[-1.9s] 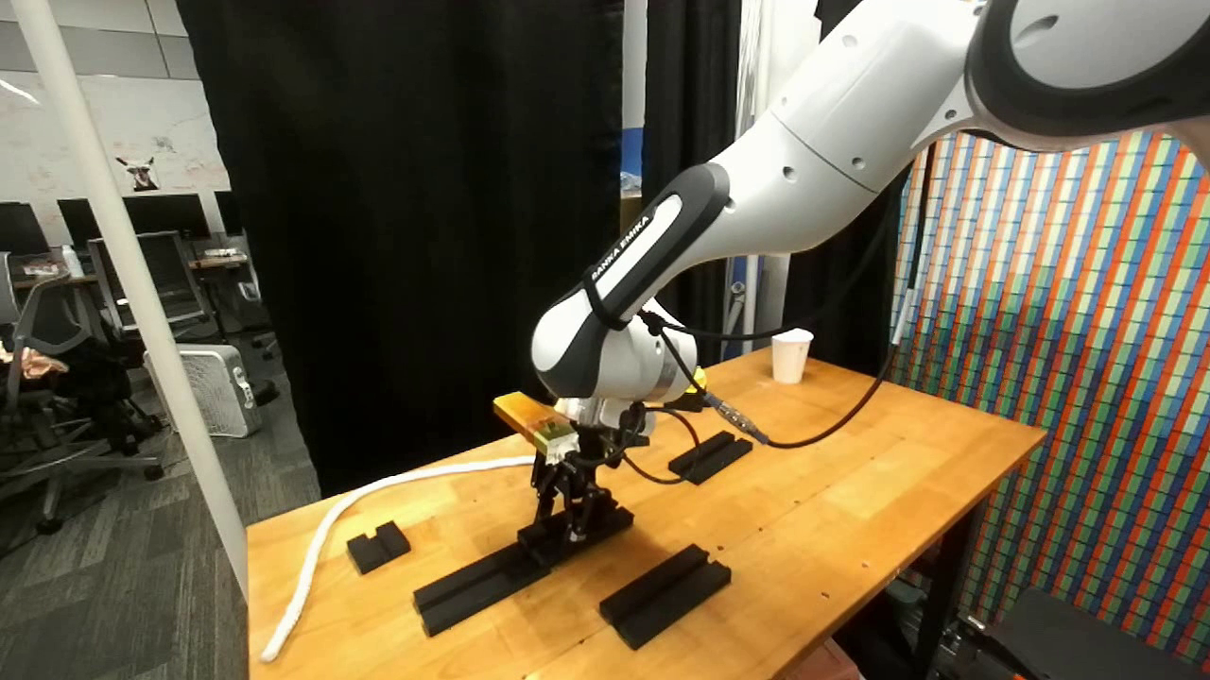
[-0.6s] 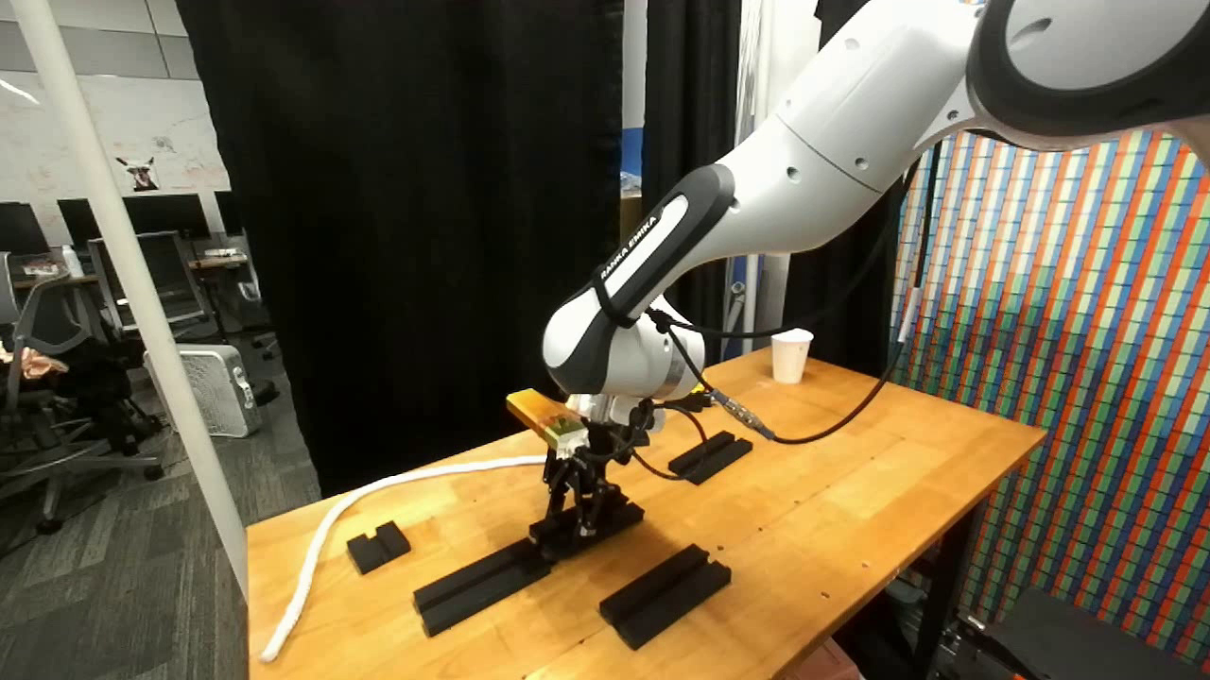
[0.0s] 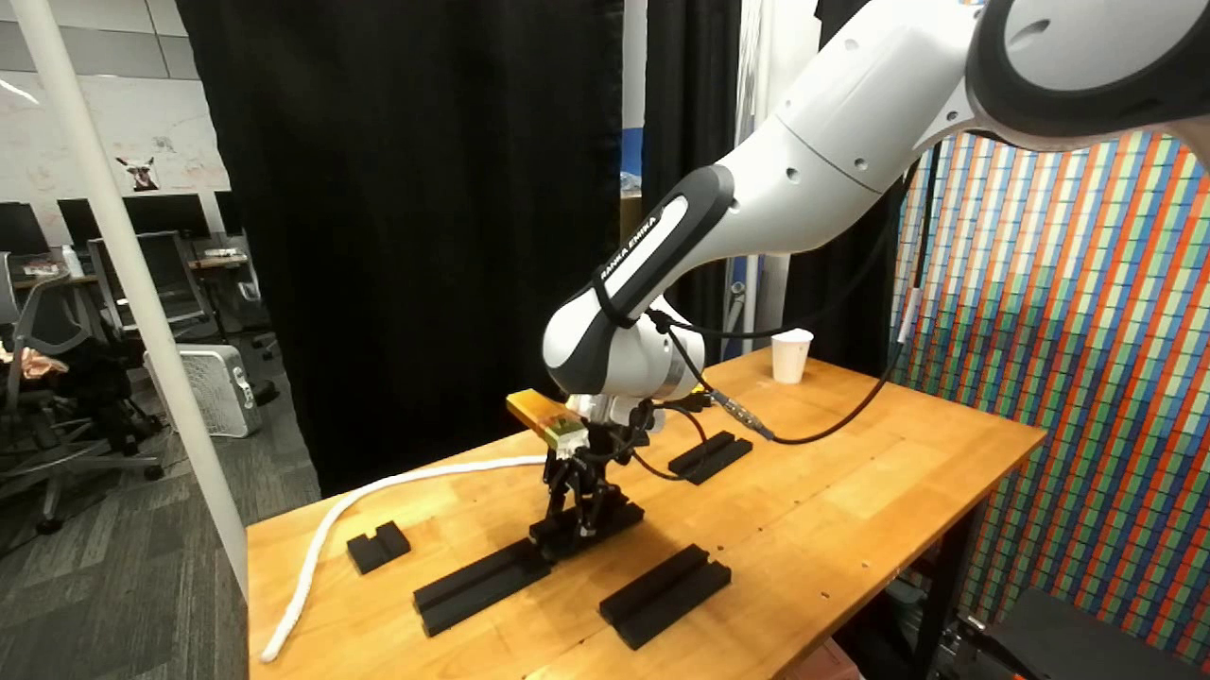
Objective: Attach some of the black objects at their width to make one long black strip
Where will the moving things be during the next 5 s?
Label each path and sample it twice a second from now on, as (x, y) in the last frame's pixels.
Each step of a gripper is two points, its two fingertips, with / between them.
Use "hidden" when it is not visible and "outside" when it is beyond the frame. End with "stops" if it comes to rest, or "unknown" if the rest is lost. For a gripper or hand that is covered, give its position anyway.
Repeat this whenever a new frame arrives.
black grooved strip: (586, 527) (581, 529) (573, 532) (566, 535) (565, 536) (565, 536) (570, 540) (572, 542) (569, 542) (559, 540) (553, 538)
black grooved strip: (480, 586) (477, 587) (467, 591) (456, 596) (454, 597) (454, 597) (452, 597) (451, 598) (449, 599) (442, 598) (438, 595)
gripper: (578, 548)/(554, 521) (573, 549)/(549, 523) (562, 554)/(539, 527) (552, 560)/(532, 532) (549, 561)/(530, 533) (550, 561)/(531, 533) (557, 570)/(538, 543) (556, 569)/(538, 542) (555, 569)/(535, 543) (542, 567)/(523, 539) (539, 565)/(520, 537)

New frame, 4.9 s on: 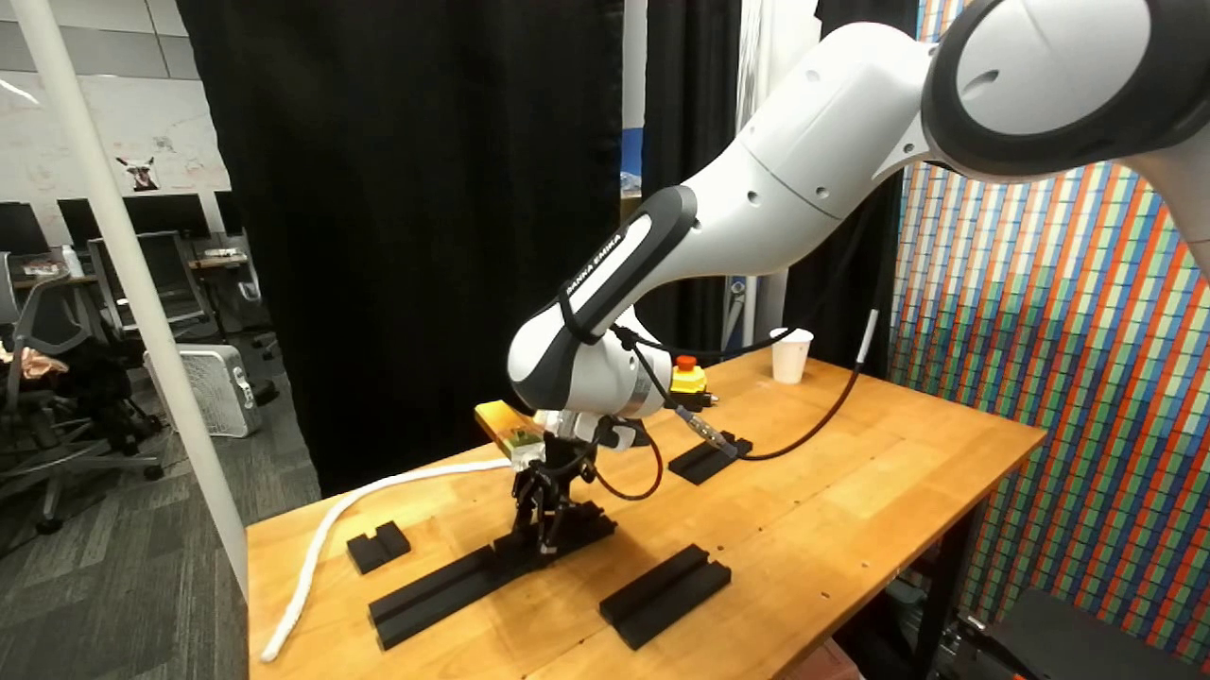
black grooved strip: (554, 538) (549, 535) (537, 531) (528, 532) (526, 533) stops
black grooved strip: (439, 595) (437, 593) (428, 595) (419, 599) (416, 601) stops
black grooved strip: (665, 595) (665, 595) (665, 595) (665, 595) (665, 595) (665, 595) (665, 595) (665, 595) (665, 595) (672, 590) (684, 575)
gripper: (539, 565)/(520, 537) (537, 561)/(517, 533) (528, 557)/(503, 530) (521, 558)/(493, 533) (519, 560)/(492, 536) (512, 560)/(486, 537) (496, 556)/(464, 521) (519, 504)/(488, 466) (612, 563)/(576, 525) (686, 606)/(646, 568) (720, 572)/(674, 538)

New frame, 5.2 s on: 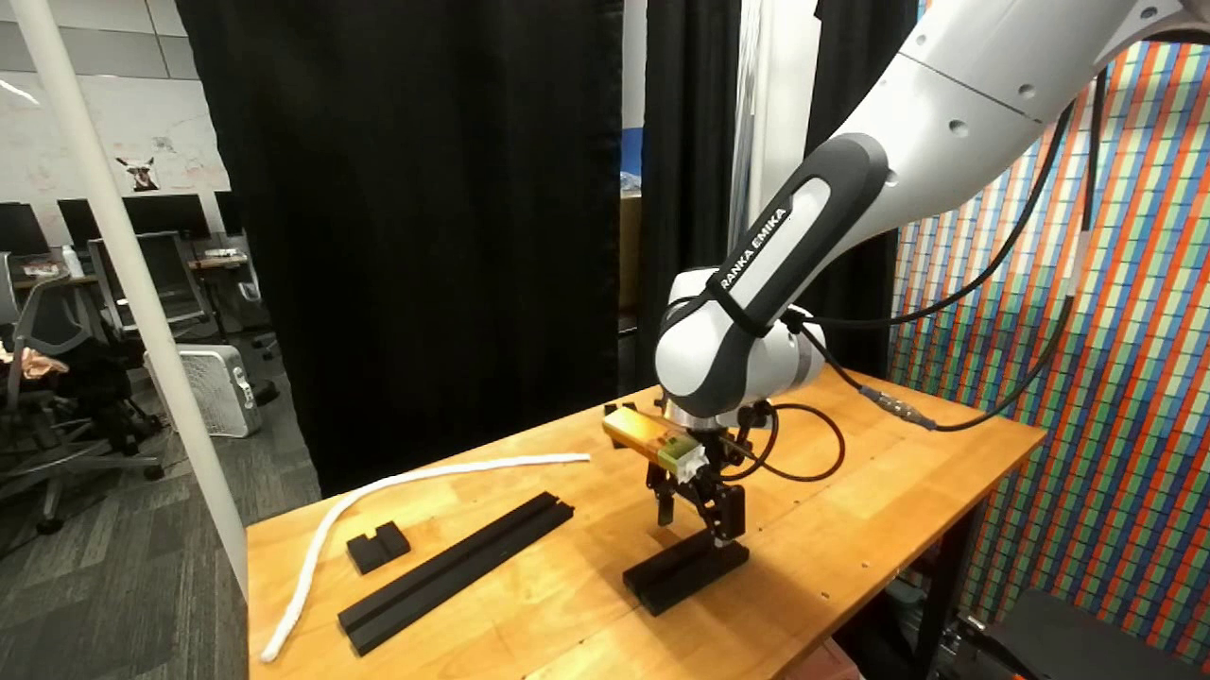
black grooved strip: (686, 570) (686, 570) (686, 572) (686, 572) (686, 572) (690, 567) (695, 560) (699, 554) (717, 521) (697, 467) (648, 435)
gripper: (714, 559)/(668, 526) (684, 573)/(641, 534) (684, 584)/(641, 544) (660, 608)/(616, 563) (660, 620)/(618, 574) (667, 613)/(627, 566) (706, 594)/(664, 551) (726, 565)/(692, 536) (745, 532)/(711, 507) (726, 474)/(693, 454) (676, 438)/(644, 421)

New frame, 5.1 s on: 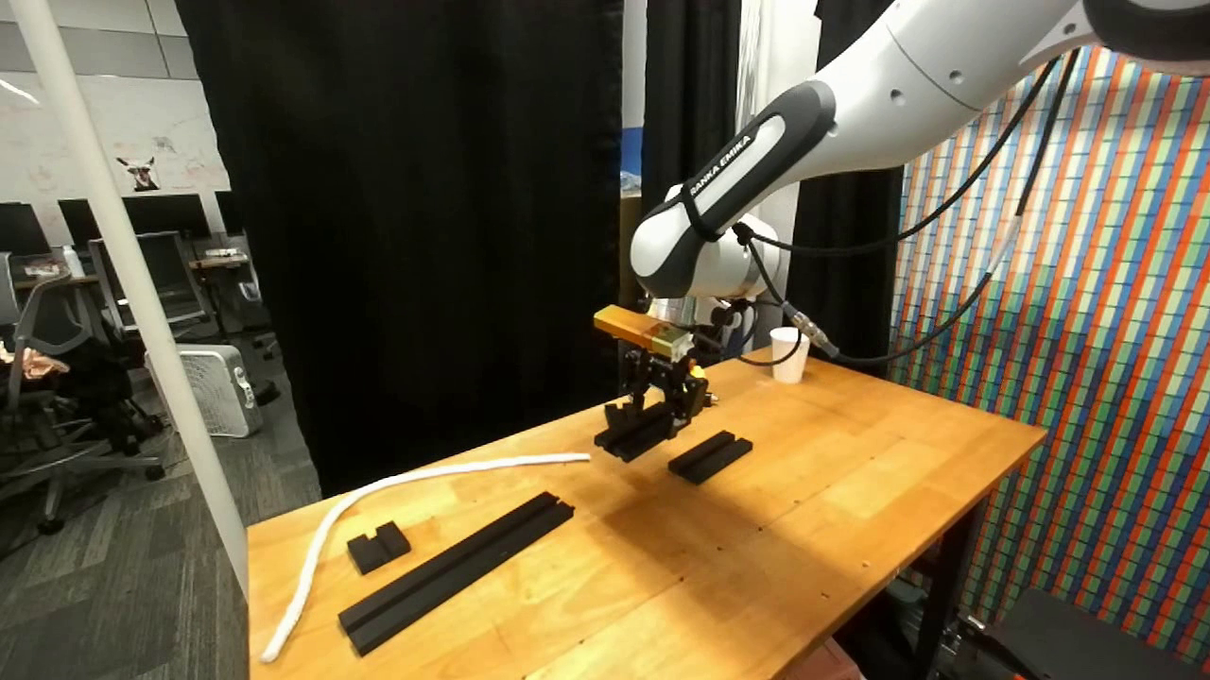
black grooved strip: (641, 431) (611, 435) (588, 444) (583, 457) (590, 464) (598, 466) (595, 471) (588, 473) (586, 477) (585, 482) (584, 487)
gripper: (670, 437)/(638, 420) (637, 436)/(607, 421) (615, 447)/(588, 433) (608, 461)/(583, 449) (617, 466)/(593, 454) (625, 464)/(601, 452) (621, 470)/(597, 457) (614, 474)/(589, 460) (610, 479)/(584, 463) (615, 484)/(588, 467) (614, 490)/(586, 473)

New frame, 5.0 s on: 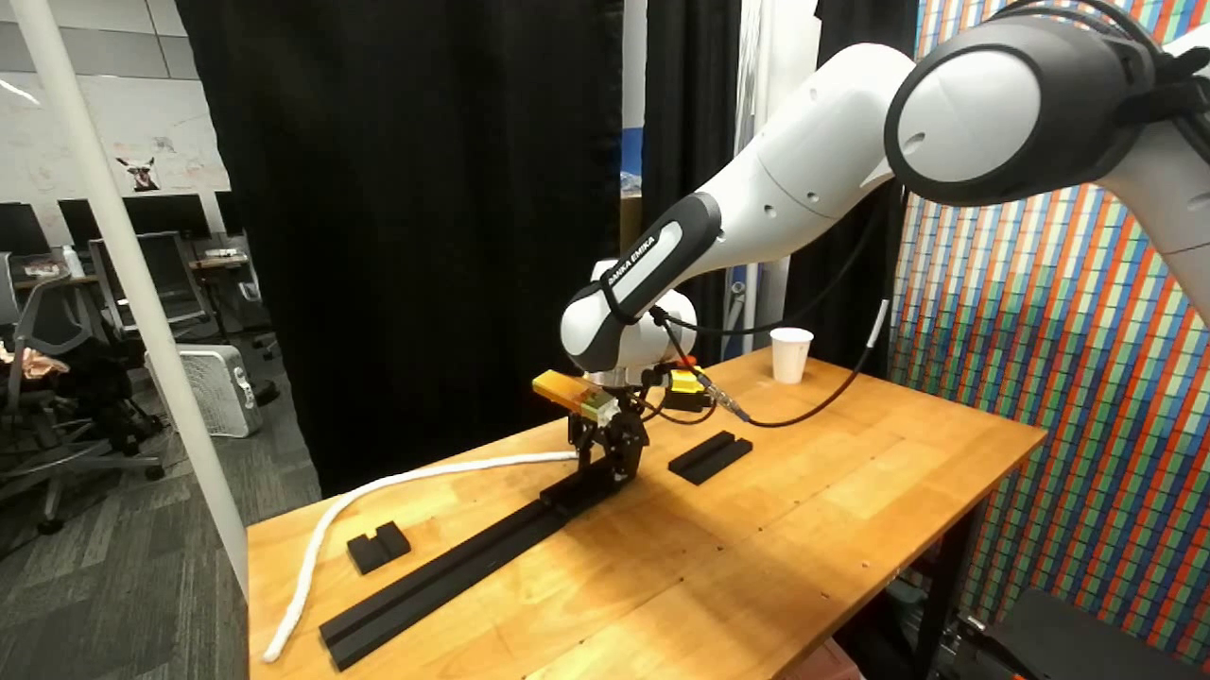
black grooved strip: (391, 612) (391, 612) (391, 612) (391, 612) (386, 615) (381, 619) (375, 622) stops

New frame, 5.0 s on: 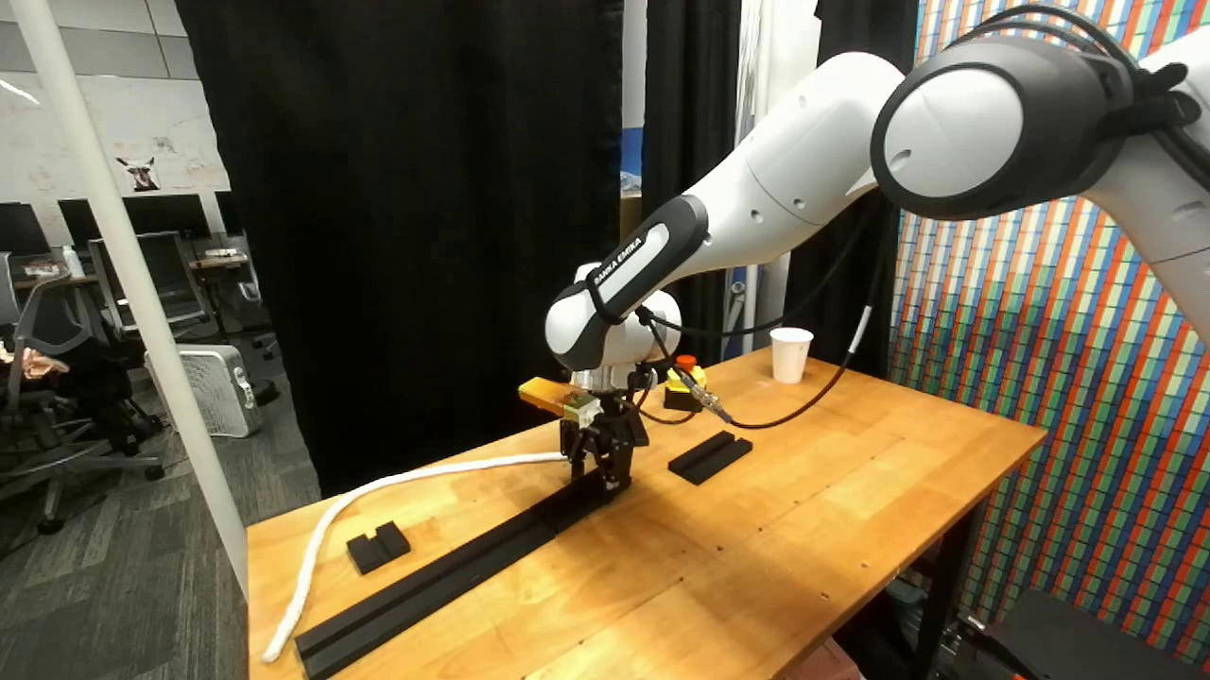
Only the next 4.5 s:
black grooved strip: (492, 550) (484, 553) (466, 558) (458, 561) (451, 566) stops
black grooved strip: (371, 625) (363, 631) (340, 638) (330, 642) (321, 647) stops
black grooved strip: (575, 497) (566, 500) (549, 502) (541, 506) stops
gripper: (607, 500)/(580, 485) (597, 501)/(570, 485) (579, 503)/(554, 485) (571, 504)/(547, 485) (568, 512)/(542, 493) (567, 515)/(541, 497) (572, 523)/(537, 500) (571, 523)/(535, 500) (584, 464)/(540, 443) (670, 396)/(606, 390)

